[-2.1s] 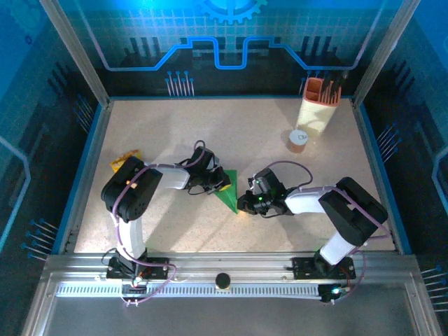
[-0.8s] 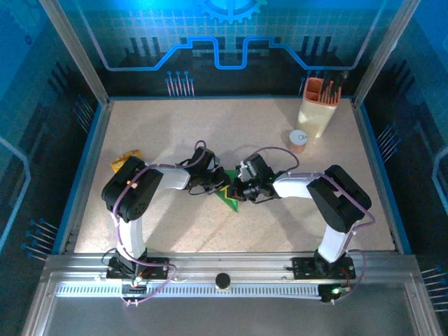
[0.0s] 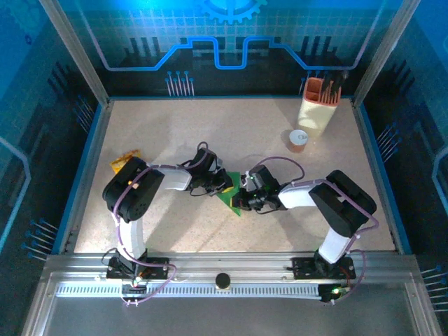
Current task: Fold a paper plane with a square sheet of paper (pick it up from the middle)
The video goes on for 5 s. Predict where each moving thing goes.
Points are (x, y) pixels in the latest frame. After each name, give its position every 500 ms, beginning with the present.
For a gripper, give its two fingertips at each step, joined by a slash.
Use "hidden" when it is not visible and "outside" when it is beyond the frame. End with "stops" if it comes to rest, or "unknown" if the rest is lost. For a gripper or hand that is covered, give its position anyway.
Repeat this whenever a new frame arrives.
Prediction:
robot's right gripper: (232, 205)/(232, 205) (239, 213)/(240, 213) (241, 212)/(241, 212) (231, 210)/(232, 210) (239, 210)/(240, 210) (231, 199)/(232, 199) (234, 204)/(234, 204) (236, 205)/(236, 206) (237, 198)/(237, 198) (236, 200)/(236, 201) (240, 206)/(240, 206)

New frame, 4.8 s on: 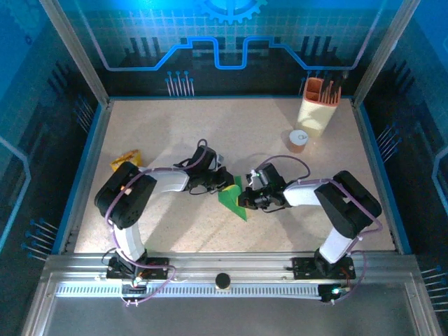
robot's left gripper: (233, 185)/(235, 184) (237, 191)/(237, 191) (233, 191)/(233, 191) (223, 180)/(223, 180) (219, 174)/(219, 174) (230, 189)/(230, 189) stops
robot's right gripper: (238, 204)/(239, 204) (240, 206)/(240, 206) (240, 206)/(240, 206) (240, 206)/(240, 206) (240, 207)/(240, 207) (240, 207)/(240, 208) (228, 195)/(229, 195) (238, 209)/(238, 209) (246, 215)/(250, 216) (245, 218)/(252, 221) (244, 222)/(251, 225)

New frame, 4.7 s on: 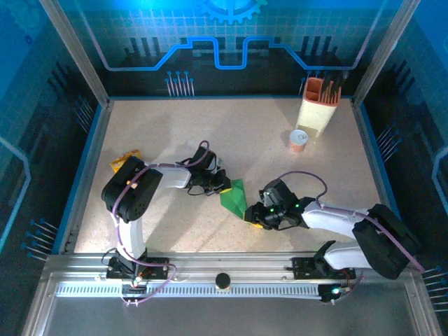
green folded paper: (234, 199) (234, 198) (234, 198) (236, 194) (239, 187) (241, 182) (240, 184) (240, 186) (239, 188) (238, 191) (238, 193)
robot's left gripper: (230, 188)/(230, 188) (230, 188)/(230, 188) (230, 188)/(230, 188) (229, 188)/(229, 187) (225, 173)/(233, 168) (208, 171)/(219, 166) (194, 172)/(207, 164) (181, 176)/(194, 166) (183, 179)/(196, 169) (197, 179)/(203, 174) (212, 184)/(215, 182)
robot's right gripper: (245, 220)/(252, 223) (243, 217)/(249, 221) (239, 209)/(243, 211) (243, 210)/(243, 210) (248, 199)/(248, 199) (257, 190)/(257, 190) (275, 184)/(275, 184) (256, 197)/(258, 196) (239, 198)/(247, 197) (240, 201)/(241, 201) (233, 205)/(233, 205)

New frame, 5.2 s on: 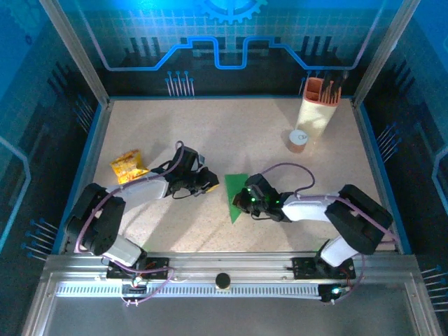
robot's left gripper: (217, 185)/(219, 184) (230, 184)/(231, 183) (234, 184)/(234, 184) (233, 187)/(233, 187) (229, 194)/(229, 194) stops
robot's right gripper: (235, 201)/(235, 202) (252, 189)/(254, 190) (254, 193)/(258, 195) (249, 194)/(255, 198) (247, 197)/(255, 202) (245, 196)/(253, 201) (240, 192)/(246, 196) (245, 193)/(252, 197) (244, 194)/(250, 199) (239, 188)/(245, 193) (238, 184)/(243, 187)

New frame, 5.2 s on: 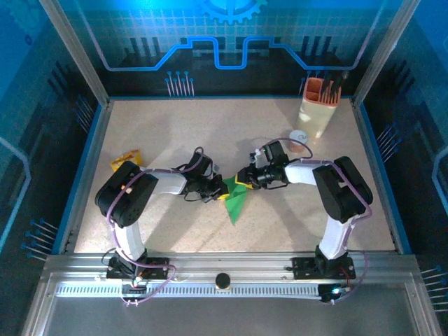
green folded paper: (235, 195) (235, 195) (236, 194) (240, 191) (243, 189) stops
robot's left gripper: (228, 194)/(228, 194) (228, 194)/(228, 194) (223, 189)/(230, 185) (231, 197)/(240, 199) (234, 203)/(243, 210) (234, 200)/(242, 207) (232, 199)/(238, 205) (233, 199)/(236, 203) (232, 199)/(236, 203) (233, 201)/(234, 202) (233, 203)/(236, 205)
robot's right gripper: (236, 181)/(240, 184) (237, 183)/(239, 184) (241, 184)/(241, 184) (251, 183)/(251, 184) (251, 183)/(252, 183) (251, 183)/(251, 183) (251, 183)/(251, 183) (251, 182)/(251, 183) (251, 182)/(251, 183) (250, 181)/(251, 183) (265, 175)/(271, 181)

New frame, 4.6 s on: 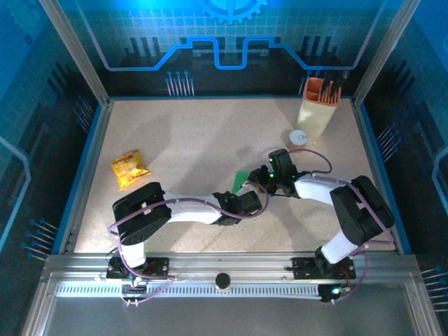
robot's left gripper: (234, 201)/(234, 202) (234, 204)/(236, 205) (235, 204)/(236, 204) (238, 202)/(239, 202) (239, 203)/(239, 203) (240, 204)/(240, 204) (239, 204)/(240, 204) (239, 204)/(239, 204) (239, 204)/(241, 203) (234, 208)/(237, 208) (231, 212)/(235, 212)
robot's right gripper: (249, 180)/(252, 183) (268, 177)/(274, 182) (270, 185)/(277, 190) (265, 187)/(271, 190) (251, 188)/(254, 189) (243, 188)/(244, 189) stops

